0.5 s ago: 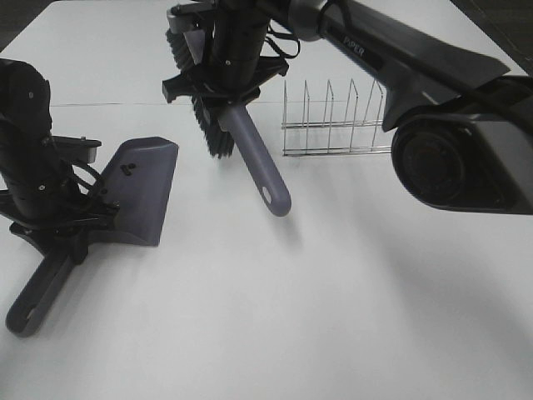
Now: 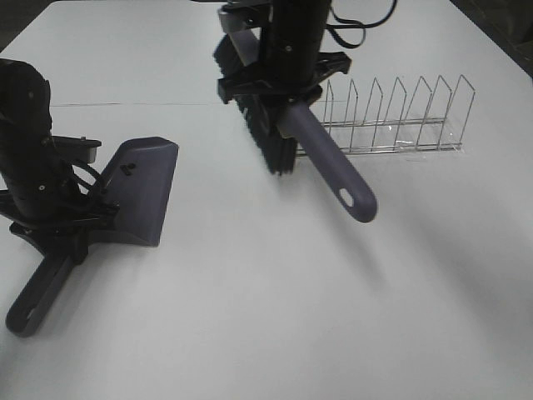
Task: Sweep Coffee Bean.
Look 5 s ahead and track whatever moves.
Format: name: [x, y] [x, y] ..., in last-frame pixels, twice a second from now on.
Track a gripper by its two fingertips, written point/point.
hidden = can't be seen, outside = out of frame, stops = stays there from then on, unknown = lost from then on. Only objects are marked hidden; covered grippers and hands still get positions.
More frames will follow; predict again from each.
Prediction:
purple-grey dustpan: [105, 222] [103, 225] [102, 227] [100, 231] [99, 233] [98, 234] [98, 234] [108, 221] [118, 205] [126, 203] [127, 203]
purple-grey brush with black bristles: [286, 121] [342, 142] [398, 164] [395, 166] [383, 159] [364, 143] [351, 134] stops
dark coffee beans: [102, 208] [101, 210] [99, 212] [97, 215] [96, 217] [96, 218] [96, 218] [104, 206] [114, 193] [123, 191] [124, 191]
left gripper: [48, 258]/[79, 264] [46, 262]/[77, 267] [44, 265]/[76, 270] [41, 268]/[73, 274] [40, 270]/[71, 276] [39, 271]/[71, 277] [39, 272]/[71, 277] [52, 256]/[83, 262] [67, 238]/[97, 243] [69, 229]/[113, 232] [17, 167]/[55, 170]
right gripper: [272, 136]/[301, 127] [323, 158]/[354, 147] [375, 181]/[406, 168] [371, 183]/[402, 171] [359, 175]/[390, 165] [339, 153]/[377, 147] [321, 136]/[368, 136] [320, 110]/[372, 114] [323, 83]/[377, 89] [326, 74]/[381, 80] [339, 40]/[397, 44]

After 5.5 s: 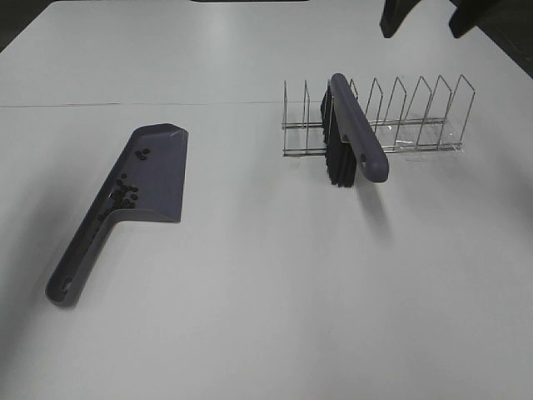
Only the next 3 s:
right gripper: [387, 38]/[456, 38] [519, 154]/[531, 154] outside outside outside outside outside

